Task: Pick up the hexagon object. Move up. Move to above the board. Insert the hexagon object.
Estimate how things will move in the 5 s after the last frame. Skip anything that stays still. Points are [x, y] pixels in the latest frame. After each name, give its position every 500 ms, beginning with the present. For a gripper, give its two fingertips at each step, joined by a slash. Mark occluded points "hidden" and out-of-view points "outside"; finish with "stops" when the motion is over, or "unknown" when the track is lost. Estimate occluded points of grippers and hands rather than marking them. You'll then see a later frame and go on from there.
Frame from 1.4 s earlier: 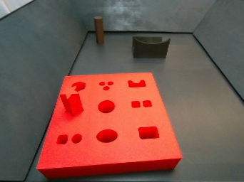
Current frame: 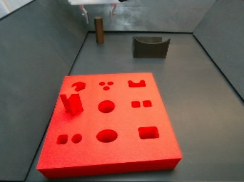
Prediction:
brown hexagonal peg: [100, 30] [101, 30] [100, 30] [100, 30] [100, 20] [100, 6] [102, 1] hidden hidden hidden hidden
gripper: [111, 21]/[90, 23] [106, 25]/[97, 26] [105, 26]/[96, 26] [105, 25]/[96, 26] [105, 16]/[95, 16] outside/[96, 1] outside outside outside outside outside

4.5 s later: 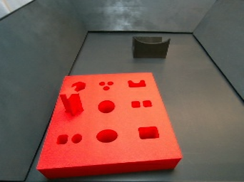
brown hexagonal peg: hidden hidden [120, 0] [110, 9] [95, 23] [78, 44] [71, 57] [73, 62] [71, 67] [71, 75] [72, 81]
red board with shaped holes: [109, 122] [109, 122] [109, 122] [109, 122] [109, 122] [109, 122] [109, 122] [109, 122] [105, 118] stops
red star-shaped peg: [72, 102] [72, 102] [72, 102] [72, 102] [72, 102] [72, 102] [72, 102] [72, 102] [68, 100] [66, 100] [66, 101]
gripper: outside outside outside outside outside [88, 40]/[69, 37] [82, 53]/[65, 50] [82, 56]/[66, 52] [79, 63]/[64, 59] [80, 73]/[66, 68] [80, 76]/[66, 71]

